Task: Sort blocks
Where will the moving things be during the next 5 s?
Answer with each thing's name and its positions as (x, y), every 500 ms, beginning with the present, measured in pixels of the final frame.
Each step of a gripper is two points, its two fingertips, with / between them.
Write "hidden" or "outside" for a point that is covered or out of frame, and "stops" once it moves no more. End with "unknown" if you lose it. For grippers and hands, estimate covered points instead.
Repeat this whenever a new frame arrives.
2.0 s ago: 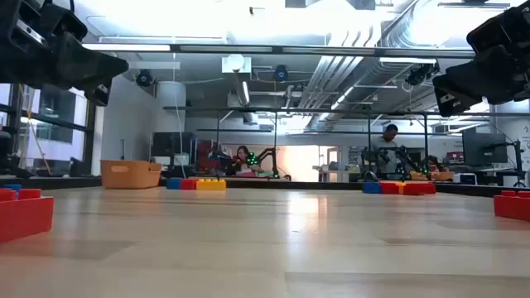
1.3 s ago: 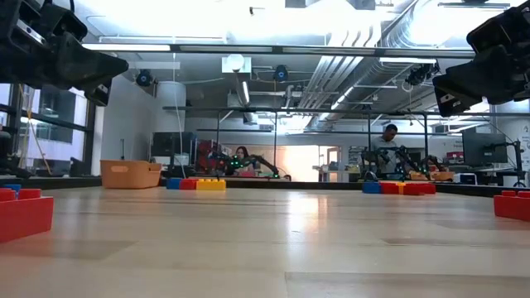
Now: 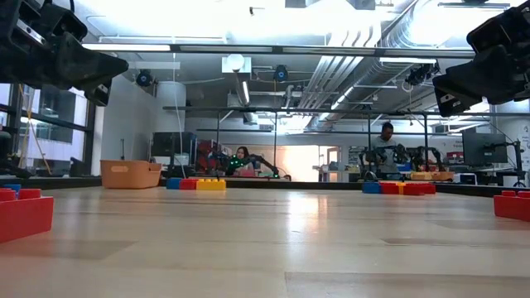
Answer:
blue curved block: (12, 201) (12, 201) (12, 201) (12, 201) (12, 201) (12, 201) (12, 201) (12, 201) (12, 201) (18, 201) (30, 201)
robot's left gripper: (127, 67)/(127, 67) (127, 67)/(127, 67) (127, 67)/(127, 67) (127, 67)/(127, 67) outside outside outside outside (1, 144)/outside (19, 192)/outside (49, 185)/outside

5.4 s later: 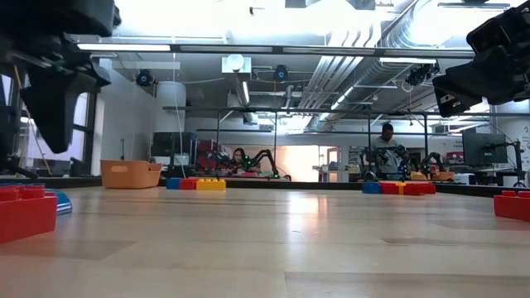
blue curved block: (39, 201) (39, 201) (44, 200) (91, 145) (140, 82) (129, 123) (132, 138) hidden hidden hidden hidden
robot's left gripper: (60, 152)/(3, 149) (37, 191)/outside (37, 212)/outside (84, 141)/(70, 136) (111, 92)/(115, 95) (129, 126)/(136, 129) (126, 138)/(139, 143) (183, 119)/(194, 119) (188, 160)/(181, 163) (185, 162)/(174, 164) (186, 173)/(178, 173)

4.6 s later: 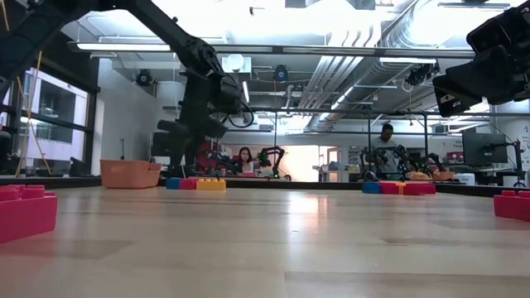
blue square block: (174, 184) (174, 184) (171, 184) (171, 184) (168, 153) (165, 127) hidden hidden hidden hidden hidden
robot's left gripper: (186, 165)/(176, 166) (185, 174)/(177, 174) (177, 186)/(169, 187) (173, 191)/(165, 192) (188, 156)/(188, 157) (147, 138)/(152, 140) (126, 146)/(136, 153) (230, 111)/(240, 96) outside outside outside
robot's right gripper: (434, 85)/(434, 85) (434, 85)/(434, 85) (434, 85)/(434, 85) (434, 85)/(434, 85) (434, 85)/(434, 85) (434, 85)/(434, 85) (434, 85)/(434, 85) (434, 85)/(434, 85) (420, 58)/(420, 58) (379, 38)/(379, 38) (378, 132)/(378, 132)

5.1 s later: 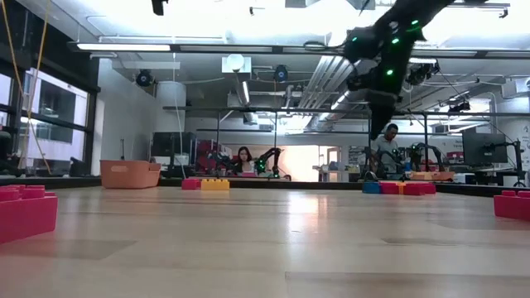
blue square block: (371, 188) (371, 188) (371, 188) (367, 188) (363, 187) (360, 187) (361, 187) (364, 187) (355, 187) stops
robot's left gripper: outside outside outside outside (204, 6)/outside (213, 25)/(215, 2) (215, 19)/outside (219, 4)/outside stops
robot's right gripper: (371, 136)/(371, 136) (368, 158)/(366, 157) (371, 182)/(364, 179) (372, 189)/(366, 186) (333, 155)/(333, 155) (346, 149)/(348, 150) (359, 168)/(363, 169) (361, 179)/(366, 179) (350, 163)/(354, 164) (358, 184)/(366, 183) (351, 186)/(359, 184)

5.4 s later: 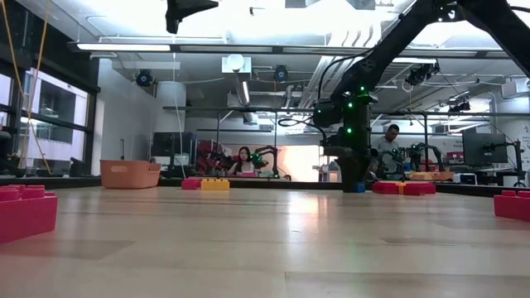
blue square block: (355, 187) (345, 160) (330, 127) hidden hidden hidden hidden hidden hidden hidden (194, 87)
robot's left gripper: (219, 4)/outside (219, 4)/outside (250, 31)/(256, 9) (265, 1)/outside outside outside outside outside outside outside (235, 24)/(238, 26)
robot's right gripper: (356, 193)/(361, 192) (354, 174)/(354, 174) (315, 78)/(315, 78) outside outside outside outside outside outside outside outside

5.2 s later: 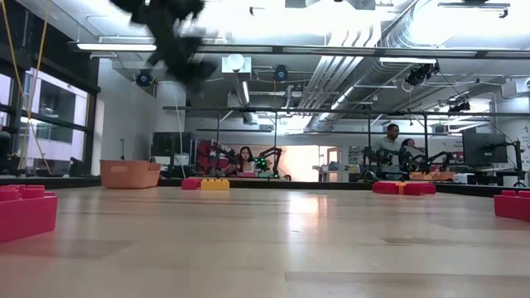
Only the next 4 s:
long red block: (520, 206) (520, 206) (520, 206) (520, 206) (520, 206) (520, 206) (519, 206) (517, 206) (463, 206)
robot's left gripper: (191, 94)/(195, 95) (144, 147)/(150, 147) (155, 145)/(173, 141) (261, 58)/(264, 35) (249, 40)/outside outside outside outside outside
robot's right gripper: outside outside outside outside (487, 91)/(507, 109) (514, 157)/(517, 158) outside outside (463, 188)/(463, 188)

